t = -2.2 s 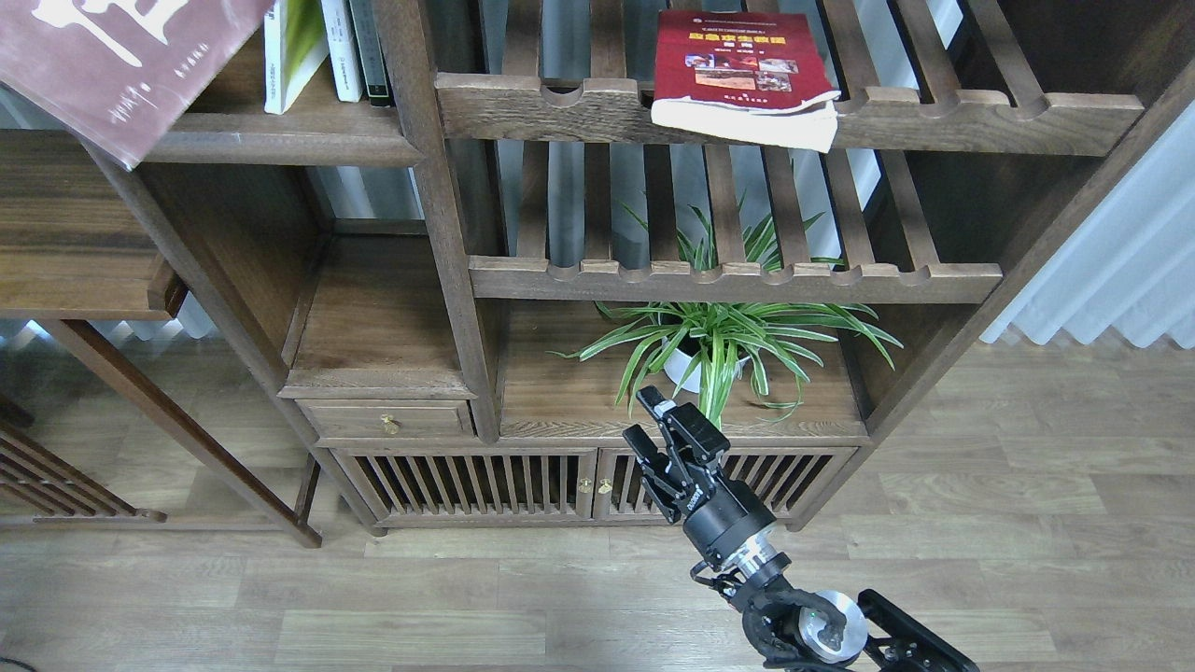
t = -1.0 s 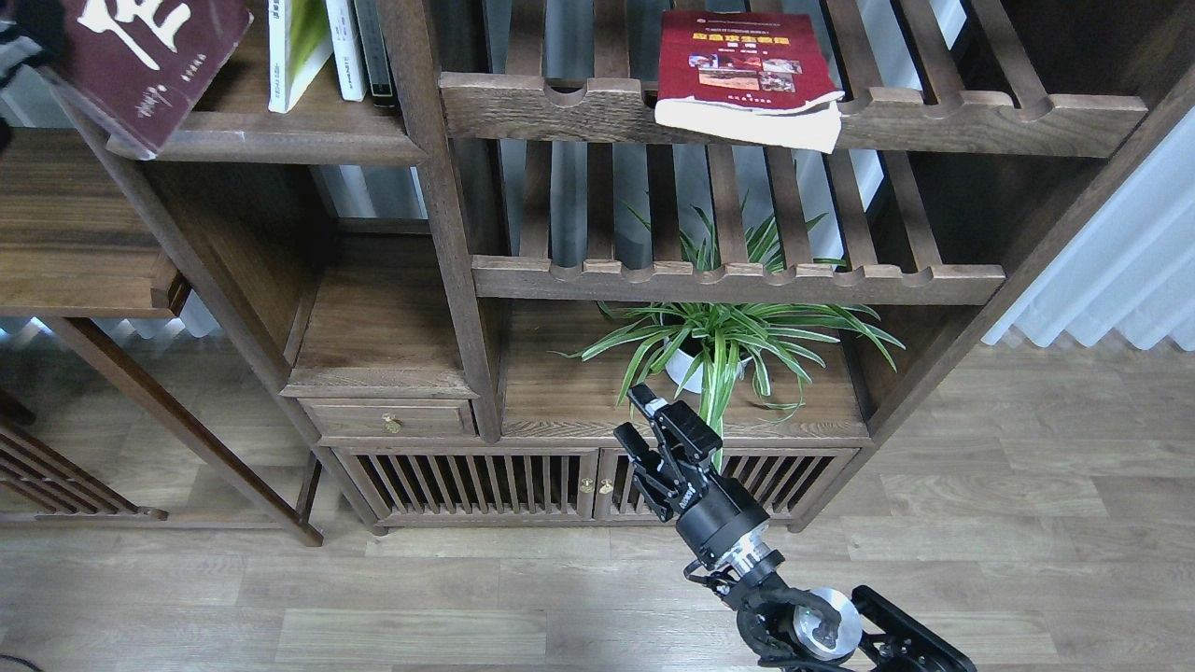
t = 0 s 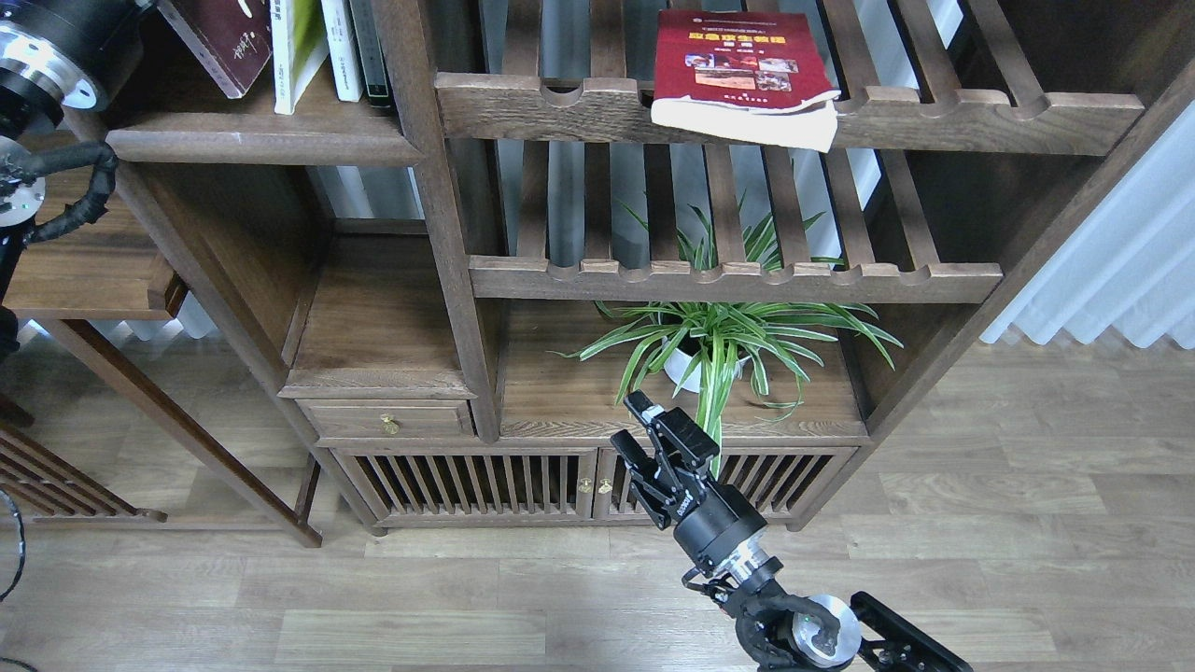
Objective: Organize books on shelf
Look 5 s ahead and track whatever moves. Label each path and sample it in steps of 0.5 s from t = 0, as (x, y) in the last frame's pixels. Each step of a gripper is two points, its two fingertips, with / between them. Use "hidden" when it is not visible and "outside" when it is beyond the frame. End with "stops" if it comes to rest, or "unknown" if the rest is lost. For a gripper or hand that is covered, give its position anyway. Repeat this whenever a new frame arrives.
maroon book: (224, 15) (226, 15) (228, 15) (232, 23) (244, 26) stops
robot's left gripper: outside outside outside outside outside outside outside outside/(489, 42) (431, 169)/(496, 225) (438, 228)/(502, 286) (434, 236)/(499, 293)
robot's right gripper: (645, 407)/(597, 433) (644, 406)/(596, 432) (645, 405)/(596, 431) (646, 406)/(597, 432) (644, 391)/(594, 417) (662, 372)/(610, 394) (682, 364)/(630, 384) (730, 300)/(676, 324) (716, 217)/(658, 246) (730, 145)/(669, 174) (717, 117)/(659, 141)

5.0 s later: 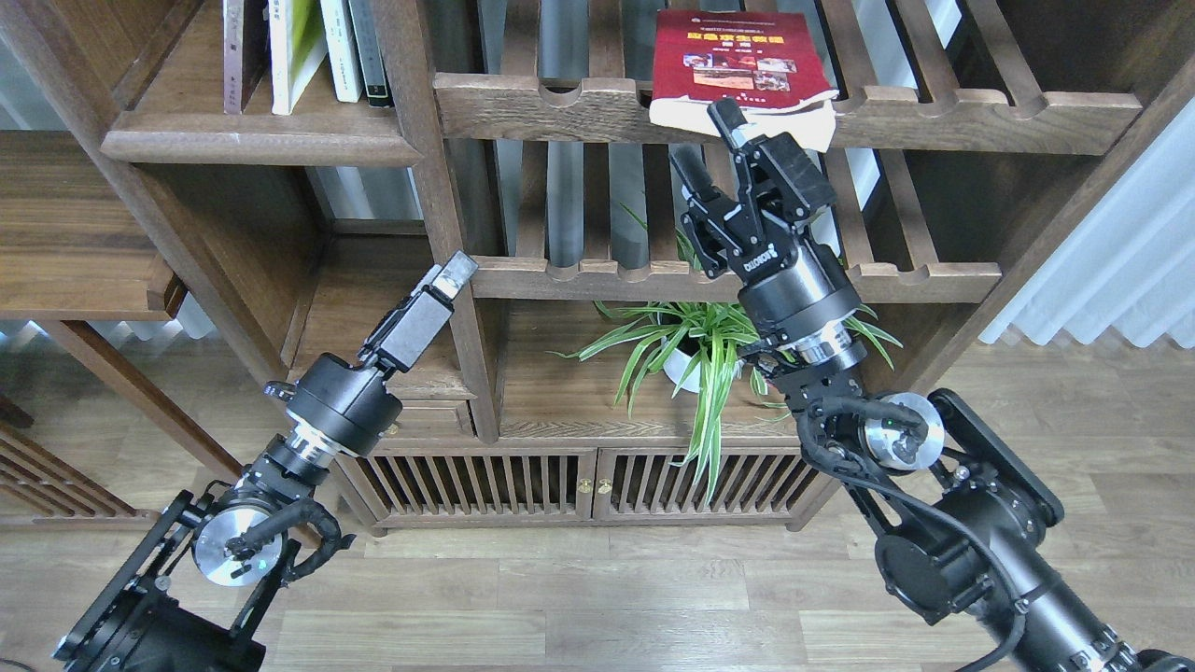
red book: (743, 77) (743, 77) (743, 76) (742, 76) (741, 75) (740, 71) (738, 63) (770, 42) (757, 89) (698, 198) (664, 283)
robot's left gripper: (434, 236)/(499, 293) (434, 239)/(499, 296) (435, 241)/(499, 298) (433, 242)/(497, 298) (430, 242)/(494, 297) (424, 240)/(488, 295) (423, 249)/(488, 303) (413, 284)/(485, 342) (397, 282)/(477, 330) (441, 298)/(516, 345) (465, 303)/(534, 345)
robot's right gripper: (717, 117)/(658, 141) (719, 122)/(662, 144) (738, 113)/(680, 132) (751, 101)/(694, 118) (752, 89)/(696, 105) (738, 90)/(700, 102) (740, 101)/(733, 103) (766, 72)/(763, 72) (703, 150)/(700, 151) (646, 283)/(643, 284) (676, 323)/(673, 324)

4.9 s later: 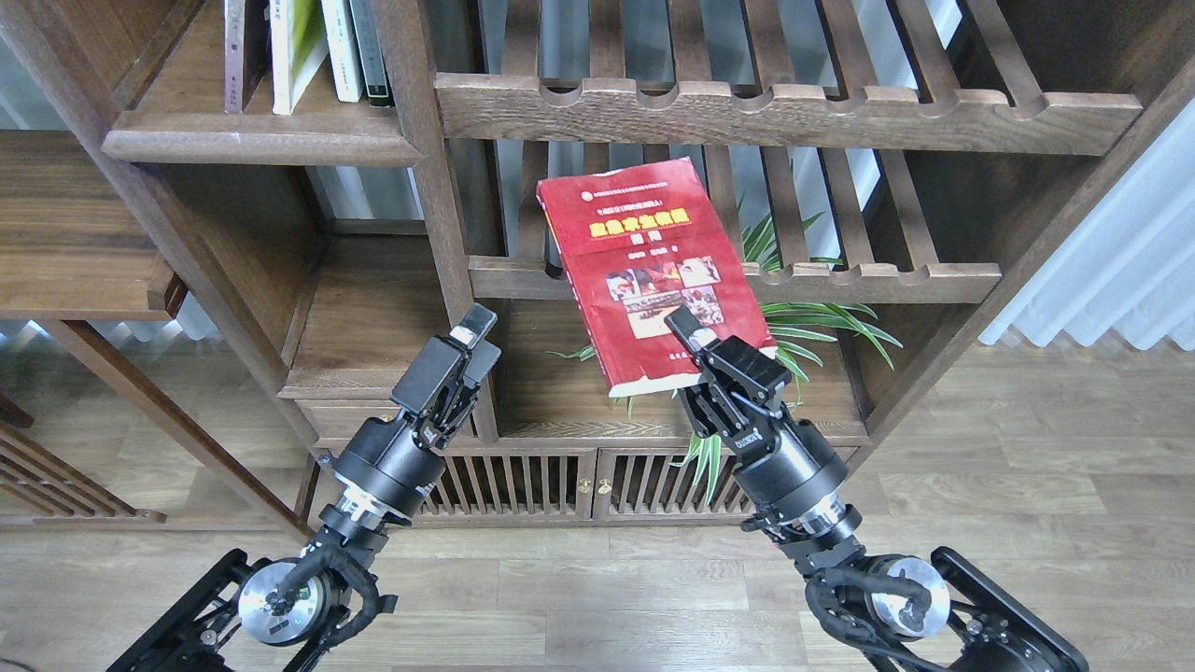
red book: (655, 276) (648, 307) (603, 370) (580, 403) (569, 419) (565, 427) (569, 423) (566, 421) (554, 426) (548, 425) (534, 338)
robot's left gripper: (468, 306)/(539, 352) (461, 301)/(528, 336) (508, 338)/(573, 379) (501, 355)/(561, 397) (511, 379)/(556, 418) (535, 384)/(564, 410) (561, 393)/(565, 397) (559, 393)/(562, 396) (555, 410)/(559, 413) (537, 407)/(538, 407) (527, 342)/(527, 342)
robot's right gripper: (665, 317)/(663, 319) (660, 345)/(658, 347) (616, 405)/(614, 408) (601, 436)/(599, 439) (589, 450)/(587, 453) (574, 468)/(572, 471) (568, 475)/(566, 479) (578, 452)/(568, 467) (605, 419)/(570, 471) (661, 378)/(618, 427) (700, 356)/(652, 398)

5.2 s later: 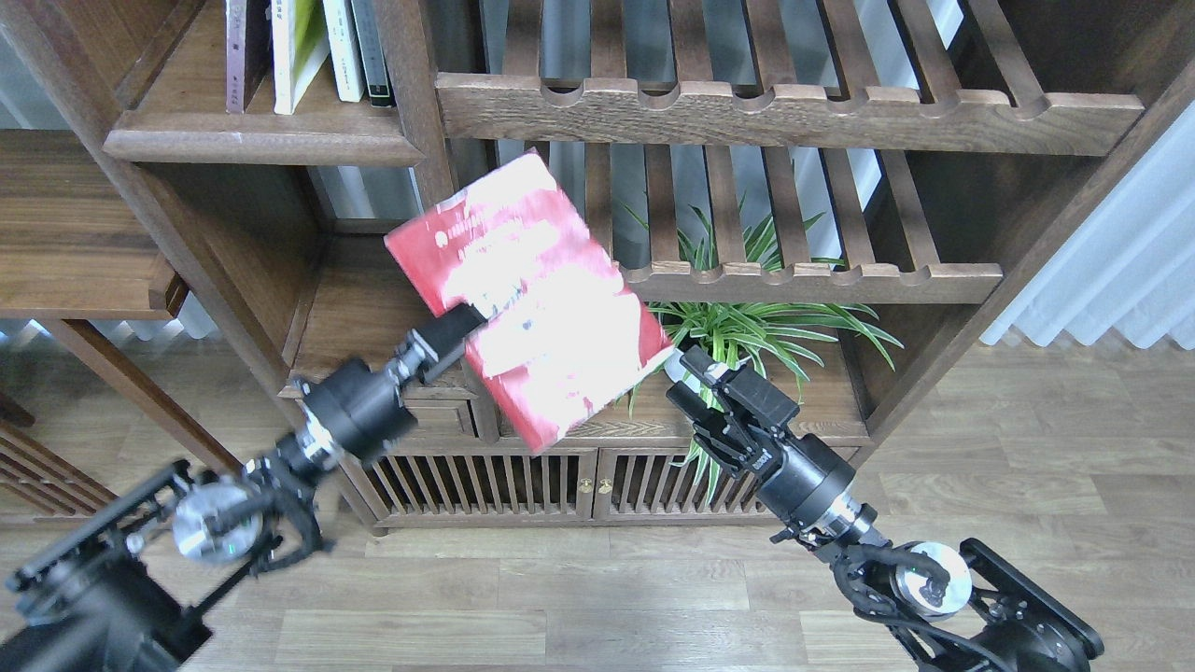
red book: (528, 302) (474, 127) (401, 0) hidden hidden hidden hidden (63, 0) (101, 0) (128, 0) (164, 1)
robot's left gripper: (524, 283)/(524, 283) (462, 70)/(462, 70) outside outside outside outside outside outside outside outside outside
robot's right gripper: (699, 350)/(651, 393) (696, 351)/(646, 396) (694, 349)/(646, 395) (692, 349)/(643, 395) (679, 339)/(630, 386) (645, 339)/(596, 387) (617, 340)/(569, 392) (615, 344)/(566, 397) (608, 345)/(559, 399) (603, 346)/(553, 401) (598, 341)/(548, 396)

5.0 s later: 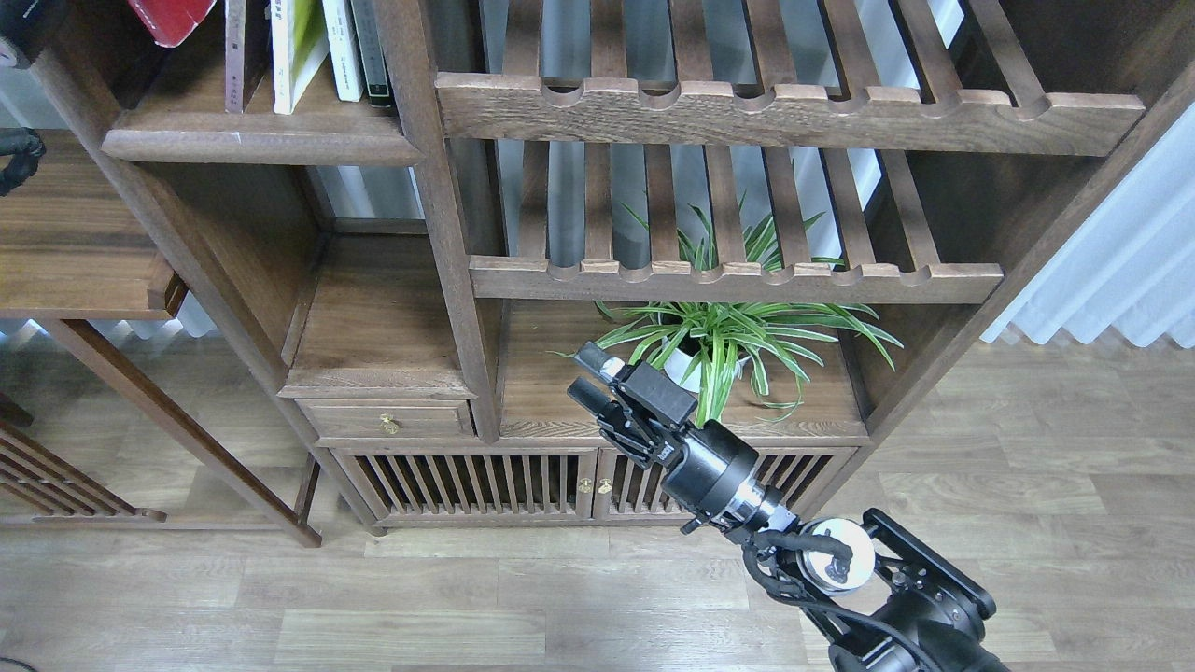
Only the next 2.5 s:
red book: (164, 0) (176, 24) (189, 15) stops
robot's right gripper: (598, 341)/(548, 396) (598, 341)/(548, 396) (604, 332)/(552, 387) (593, 302)/(538, 359) (581, 277)/(525, 335) unknown

